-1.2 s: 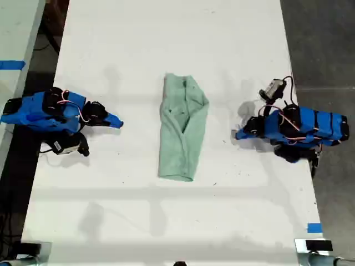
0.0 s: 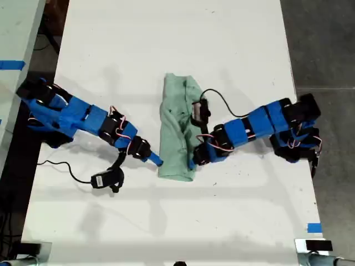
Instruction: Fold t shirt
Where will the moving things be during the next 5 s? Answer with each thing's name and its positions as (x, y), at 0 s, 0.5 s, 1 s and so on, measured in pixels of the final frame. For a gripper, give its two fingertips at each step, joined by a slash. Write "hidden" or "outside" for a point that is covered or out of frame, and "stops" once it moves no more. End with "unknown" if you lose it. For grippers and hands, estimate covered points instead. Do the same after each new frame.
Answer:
mint green t-shirt: (182, 126) (182, 126) (182, 126) (183, 121) (183, 111) stops
robot's left gripper: (151, 161)/(159, 164) (163, 171)/(172, 174) (164, 171)/(164, 171) (164, 168)/(165, 168) (175, 100)/(177, 100) (155, 89)/(167, 87) (141, 76)/(142, 76) (117, 129)/(117, 129) (121, 132)/(121, 132) (121, 131)/(121, 131) (122, 130)/(124, 129)
robot's right gripper: (197, 162)/(206, 160) (191, 167)/(200, 165) (186, 170)/(189, 170) (188, 169)/(189, 169) (191, 95)/(195, 96) (214, 86)/(226, 88) (221, 113)/(223, 113) (233, 140)/(233, 140) (236, 136)/(236, 136) (236, 137)/(236, 137) (236, 144)/(238, 145)

